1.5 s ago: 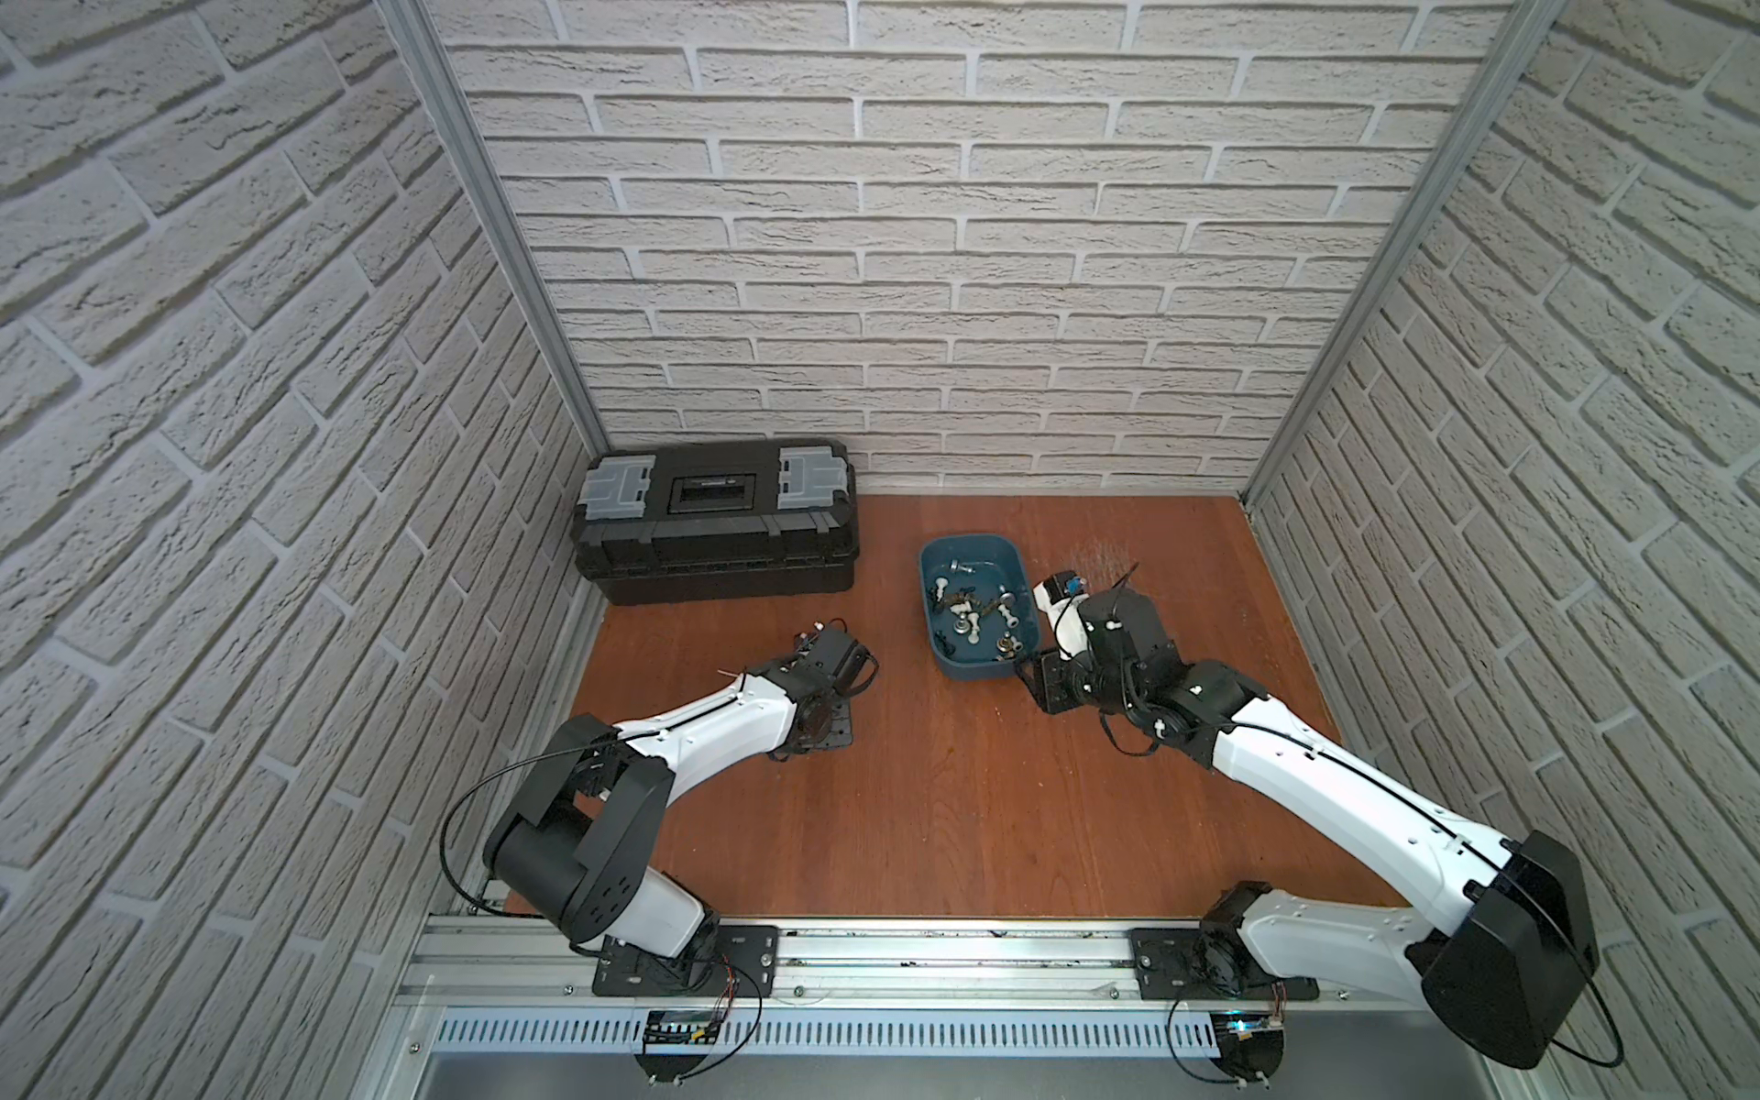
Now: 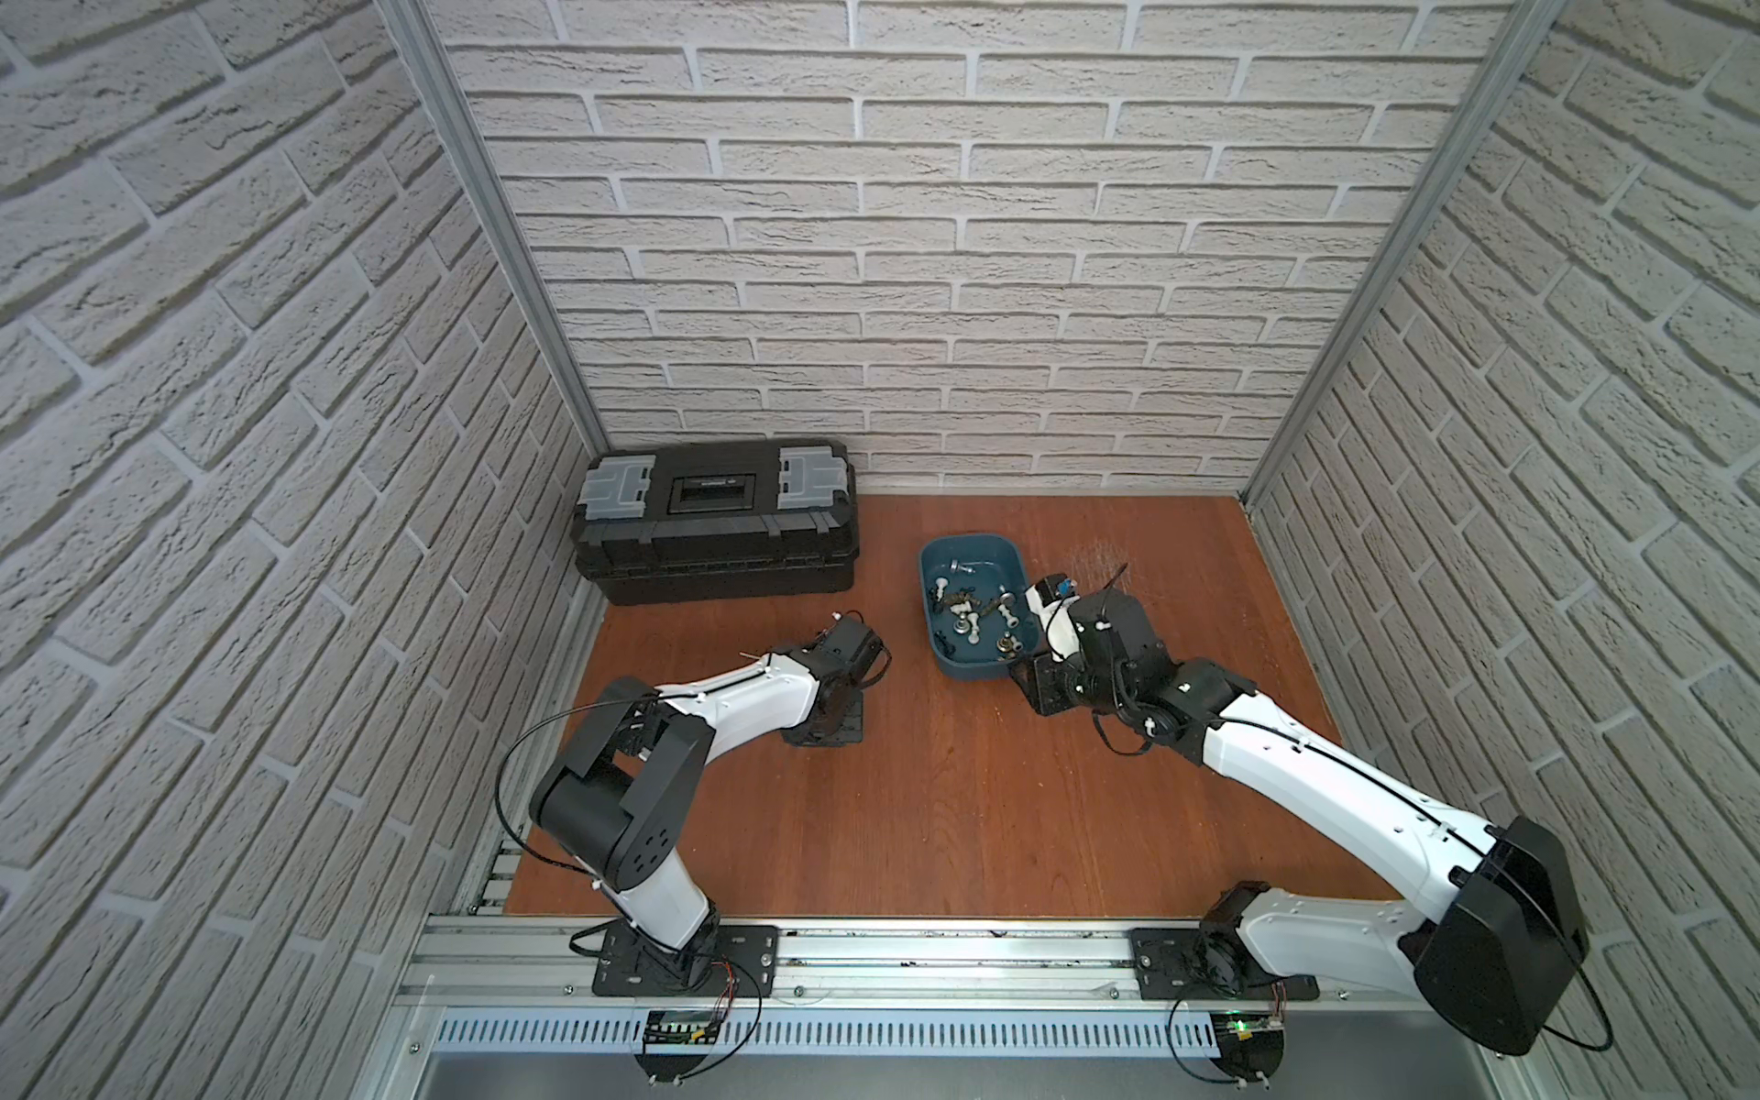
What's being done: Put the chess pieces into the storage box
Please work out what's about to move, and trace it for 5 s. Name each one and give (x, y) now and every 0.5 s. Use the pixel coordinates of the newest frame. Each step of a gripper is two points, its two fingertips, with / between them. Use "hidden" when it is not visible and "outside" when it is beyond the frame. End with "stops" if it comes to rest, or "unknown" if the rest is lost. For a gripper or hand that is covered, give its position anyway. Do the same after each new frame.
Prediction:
robot's left gripper: (823, 734)/(832, 733) (865, 657)/(874, 657) (941, 594)/(950, 594) (888, 659)/(915, 660) (896, 636)/(923, 633) (908, 635)/(935, 631) (914, 641)/(941, 638) (915, 645)/(937, 644) (915, 650)/(925, 650) (911, 653)/(919, 653) (963, 605)/(969, 605)
robot's right gripper: (1009, 665)/(1031, 659) (1019, 656)/(1041, 650) (1043, 652)/(1067, 646) (1030, 657)/(1053, 650) (1020, 666)/(1043, 659) (1013, 666)/(1035, 660) (1012, 668)/(1033, 662) (1010, 670)/(1032, 663) (1010, 670)/(1031, 664) (1011, 674)/(1032, 668) (1036, 653)/(1059, 647)

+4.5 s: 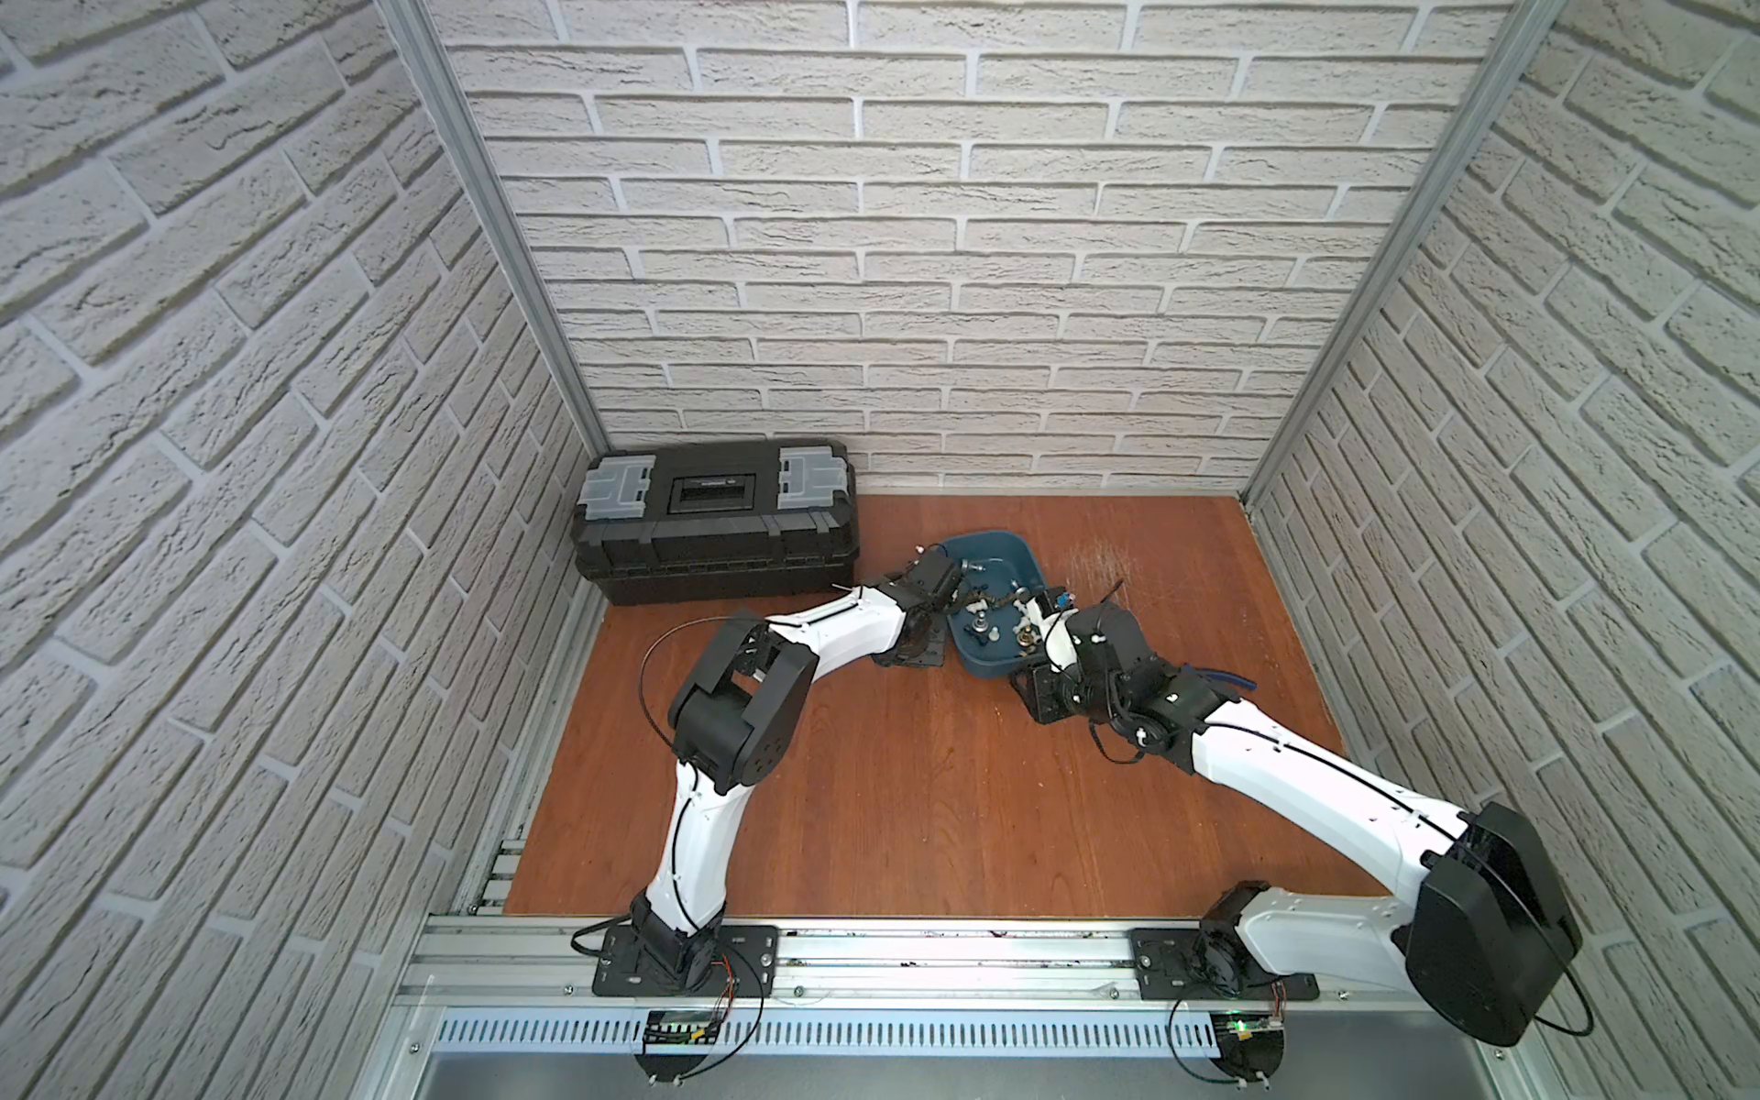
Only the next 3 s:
robot's left gripper: (911, 653)/(919, 653) (963, 605)/(969, 605) (1002, 578)/(1017, 579) (951, 577)/(981, 580) (669, 673)/(700, 659) (687, 658)/(717, 650) (693, 645)/(724, 641)
robot's right gripper: (1011, 674)/(1032, 668) (1036, 653)/(1059, 647) (1062, 654)/(1086, 648) (1092, 629)/(1121, 624) (1161, 634)/(1194, 637) (1117, 652)/(1148, 648) (1109, 637)/(1170, 632)

